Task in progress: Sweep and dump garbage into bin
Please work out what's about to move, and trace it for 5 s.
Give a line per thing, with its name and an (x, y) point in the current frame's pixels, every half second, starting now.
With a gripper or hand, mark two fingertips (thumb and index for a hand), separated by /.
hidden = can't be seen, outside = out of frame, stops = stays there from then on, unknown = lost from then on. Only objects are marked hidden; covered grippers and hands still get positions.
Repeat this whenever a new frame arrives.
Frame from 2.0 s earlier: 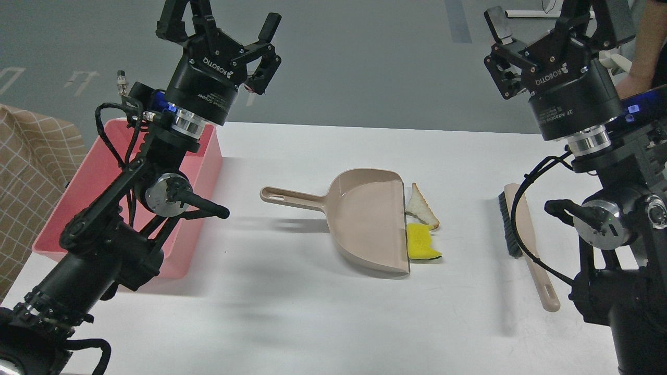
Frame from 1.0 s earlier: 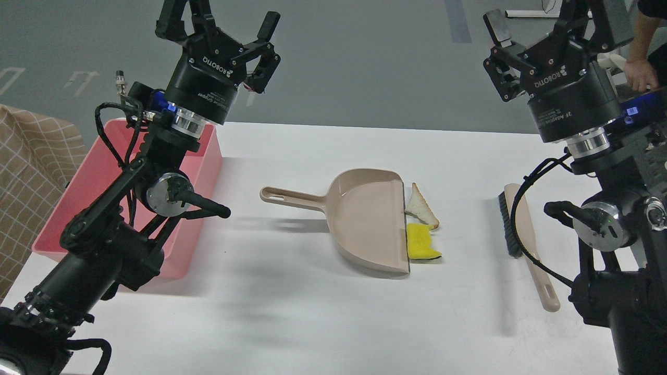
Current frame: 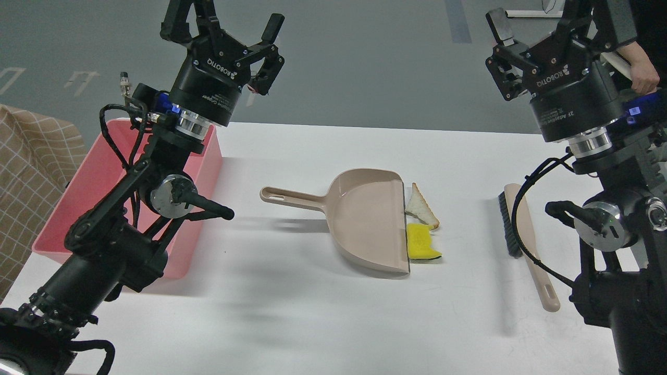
human hand: (632, 84)/(640, 94) (618, 77)/(626, 87) (616, 76)/(623, 86) (623, 80)/(630, 90) (639, 85)/(645, 95) (635, 90)/(641, 100) (635, 90)/(641, 100) (635, 91)/(641, 101) (635, 91)/(641, 101) (639, 91)/(646, 101) (642, 90)/(649, 101)
robot's left gripper: outside/(279, 12) outside/(290, 24) (270, 27)/(284, 68) (264, 89)/(274, 128) (264, 137)/(276, 171) (278, 164)/(286, 196) (291, 186)/(294, 216) (287, 191)/(286, 221) (295, 182)/(292, 211) (304, 183)/(299, 212) (300, 172)/(293, 201)
robot's right gripper: outside/(497, 8) outside/(498, 6) outside/(495, 10) outside/(501, 10) outside/(508, 11) outside/(509, 16) outside/(511, 14) outside/(516, 13) outside/(519, 11) outside/(525, 9) outside/(529, 8)

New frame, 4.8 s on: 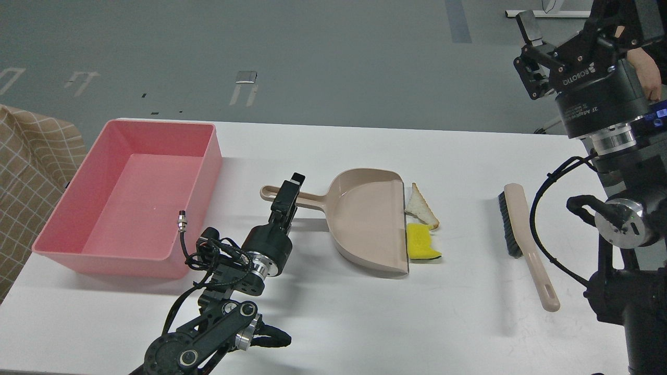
human hand: (641, 91)/(648, 101) (643, 90)/(651, 100) (645, 89)/(653, 100) (646, 89)/(654, 99) (648, 89)/(656, 99) (648, 89)/(657, 99) (648, 89)/(657, 99) (648, 89)/(657, 99) (660, 91)/(654, 100) stops
robot's left gripper: (301, 173)/(295, 201) (299, 171)/(292, 199) (297, 174)/(288, 201) (308, 171)/(297, 196) (309, 173)/(299, 192) (311, 183)/(307, 191) stops
robot's right gripper: outside/(528, 8) outside/(532, 7) outside/(533, 7) outside/(536, 6) outside/(538, 6) outside/(538, 7) outside/(537, 9) (580, 13)/(552, 56) (663, 25)/(656, 55) (600, 156)/(628, 170) (563, 232)/(600, 234)

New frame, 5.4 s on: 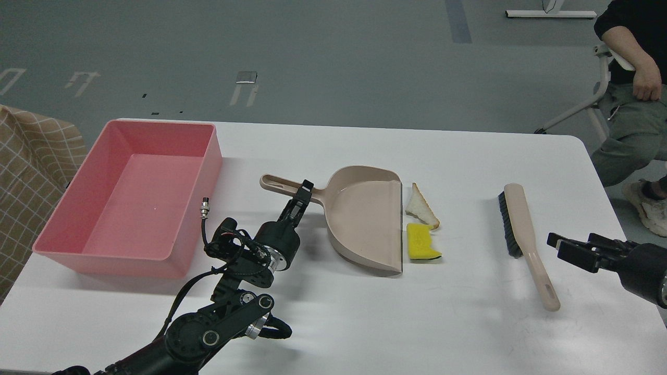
beige hand brush: (524, 239) (524, 239) (524, 239) (524, 239) (525, 239) (526, 240) (528, 242) (525, 240) (502, 232) (470, 232) (435, 229)
triangular bread slice: (421, 208) (421, 208) (421, 208) (421, 208) (421, 208) (421, 208) (421, 208) (421, 208) (421, 208) (418, 207) (407, 204)
robot's right gripper: (547, 235)/(584, 236) (527, 243)/(559, 244) (525, 249)/(558, 249) (520, 251)/(551, 252) (518, 257)/(544, 258) (522, 257)/(541, 258) (528, 261)/(533, 262) (527, 259)/(529, 259) (504, 246)/(507, 247) (469, 253)/(472, 253) (429, 256)/(432, 257)

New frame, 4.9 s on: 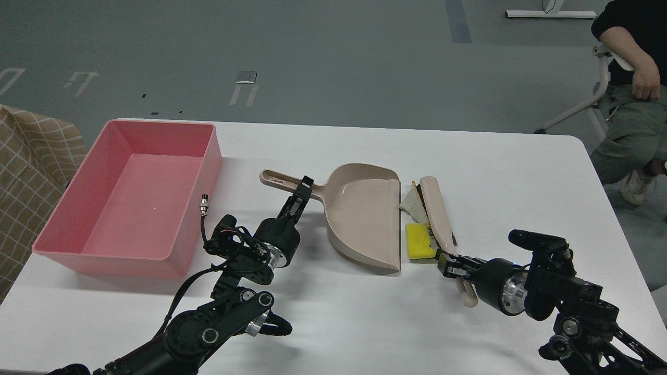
beige dustpan: (354, 210) (355, 210) (357, 210) (356, 209) (351, 179) (346, 146) (316, 127) (272, 118) (228, 108) (202, 110) (152, 120)
beige hand brush: (442, 234) (405, 208) (424, 174) (471, 153) (478, 158) (484, 163) (484, 165) (483, 168) (482, 171) stops
triangular bread slice: (414, 205) (378, 201) (373, 199) (373, 196) (369, 166) (364, 134) (337, 115) (298, 107) (259, 99) (236, 103) (186, 112)
yellow-green sponge piece: (420, 243) (385, 241) (381, 240) (382, 238) (379, 207) (375, 175) (345, 156) (301, 149) (257, 142) (227, 146) (174, 154)
robot's left gripper: (312, 178)/(308, 184) (313, 178)/(309, 183) (315, 178)/(312, 183) (312, 178)/(311, 181) (313, 163)/(313, 163) (299, 125)/(299, 125) (259, 94)/(259, 94) (216, 80)/(216, 80) (171, 84)/(171, 84) (136, 87)/(136, 87) (88, 95)/(88, 95)
robot's right gripper: (437, 255)/(441, 256) (394, 227)/(398, 228) (411, 184)/(414, 186) (463, 174)/(466, 176) (474, 183)/(477, 185) (476, 183)/(479, 185) (475, 185)/(478, 187) (474, 188)/(477, 189) (473, 191)/(476, 193) stops

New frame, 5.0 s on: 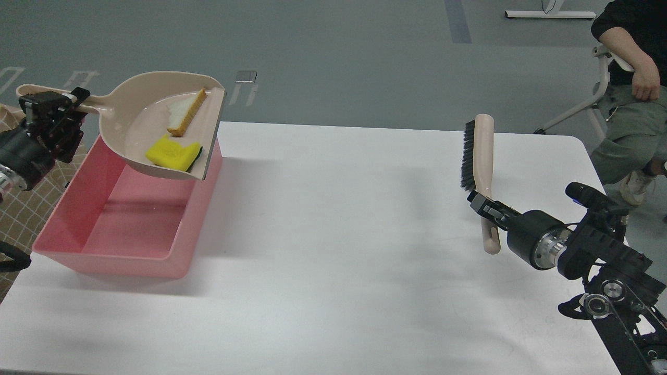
beige dustpan: (151, 120) (116, 136) (79, 140) (62, 145) (49, 131) (46, 117) (48, 112) (55, 103) (51, 104) (56, 102) (57, 97)
triangular bread slice: (185, 113) (152, 127) (117, 131) (99, 138) (87, 126) (84, 114) (91, 114) (99, 106) (97, 109) (124, 126) (192, 179)
yellow-green sponge piece: (173, 154) (141, 166) (106, 169) (97, 176) (169, 188) (184, 191) stops
robot's left gripper: (88, 95)/(88, 95) (47, 115)/(47, 116) (10, 110)/(10, 110) outside outside outside outside outside outside outside outside

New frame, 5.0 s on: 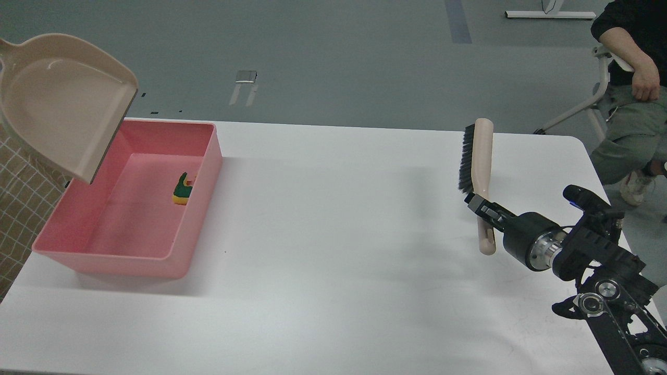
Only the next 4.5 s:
beige dustpan: (57, 97) (112, 61) (199, 80) (282, 120) (330, 158) (368, 174) (366, 181) (367, 196) stops
beige hand brush: (479, 178) (484, 173) (490, 170) (497, 169) (504, 167) (510, 166) (519, 178) (520, 201) (513, 221) (518, 230)
robot's left gripper: outside outside (139, 5)/(139, 5) (233, 83)/(233, 83) (289, 117)/(289, 118) (326, 136)/(325, 137) (320, 142)/(320, 144) (329, 158)/(327, 159) stops
robot's right gripper: (469, 197)/(472, 199) (472, 194)/(475, 196) (482, 190)/(485, 192) (487, 189)/(490, 191) (493, 188)/(496, 190) (502, 185)/(504, 187) (509, 202)/(513, 204) (512, 223)/(515, 224) (505, 240)/(508, 242) (512, 250)/(515, 251)

